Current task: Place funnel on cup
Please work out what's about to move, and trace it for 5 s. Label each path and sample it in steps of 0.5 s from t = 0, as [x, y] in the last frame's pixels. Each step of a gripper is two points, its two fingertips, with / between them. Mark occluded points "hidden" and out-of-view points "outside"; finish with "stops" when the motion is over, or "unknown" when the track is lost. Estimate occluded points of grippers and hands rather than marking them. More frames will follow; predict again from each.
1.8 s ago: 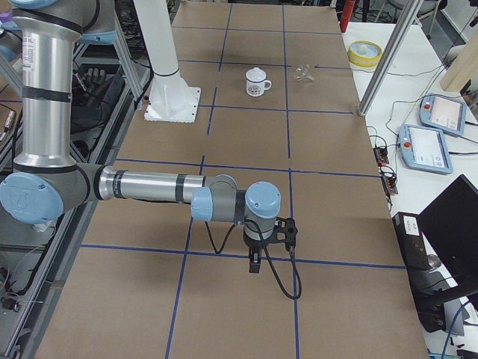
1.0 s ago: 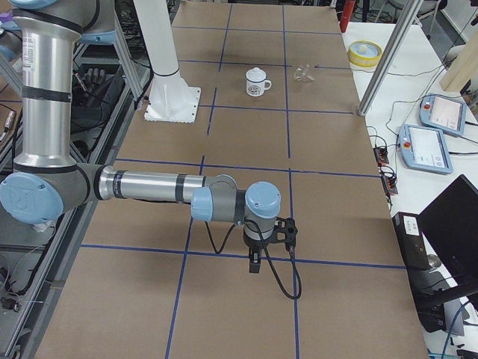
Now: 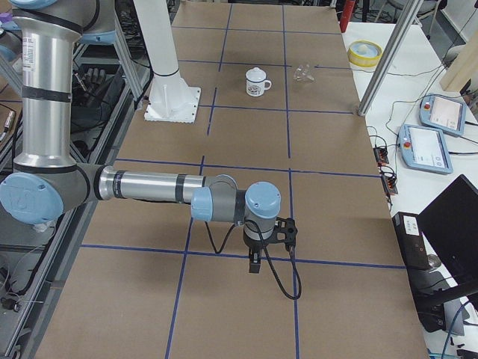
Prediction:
white cup lid: [256, 73] [256, 73] [256, 73] [256, 73] [256, 73] [256, 73] [256, 73] [256, 73] [257, 70] [257, 65] [258, 59]
robot's left gripper: outside [284, 8]/[283, 16] [274, 30]/[273, 38] [264, 48]/[263, 56] [257, 60]/[257, 69] [256, 64]/[255, 73] [256, 67]/[256, 75] [256, 69]/[256, 75] [256, 70]/[256, 73] [255, 57]/[255, 60] [257, 52]/[257, 55]

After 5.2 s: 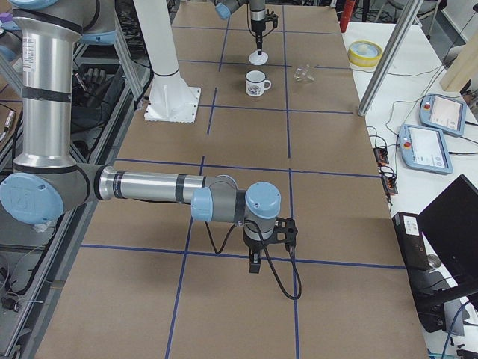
white cup lid: [258, 58] [261, 65] stops
clear funnel: [303, 73] [303, 73] [303, 73] [303, 73] [303, 73] [303, 73] [303, 72] [302, 63] [300, 54] [292, 49] [274, 51]
robot's left gripper: [258, 54]/[258, 57] [261, 63]/[261, 66] [262, 61]/[261, 67] [268, 55]/[272, 62] [285, 54]/[295, 56] [295, 65]/[308, 66] [298, 71]/[310, 72] [302, 72]/[311, 73] [308, 60]/[309, 60] [300, 39]/[301, 39] [286, 36]/[287, 36]

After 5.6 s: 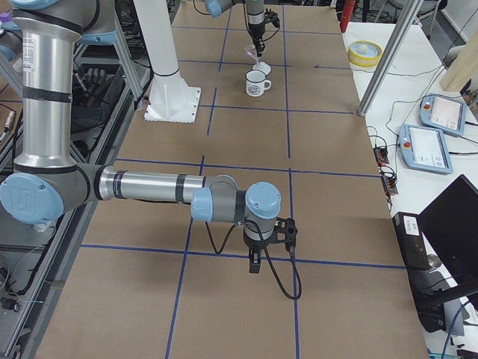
clear funnel: [252, 52] [251, 60] [250, 68] [251, 70] [252, 72] stops
robot's left gripper: [258, 58]/[258, 58] [252, 67]/[252, 68] [252, 74]/[252, 75] [254, 74]/[255, 80] [254, 67]/[257, 78] [263, 52]/[265, 61] [280, 23]/[280, 32] outside/[279, 6] outside outside/[261, 3] outside/[261, 0]

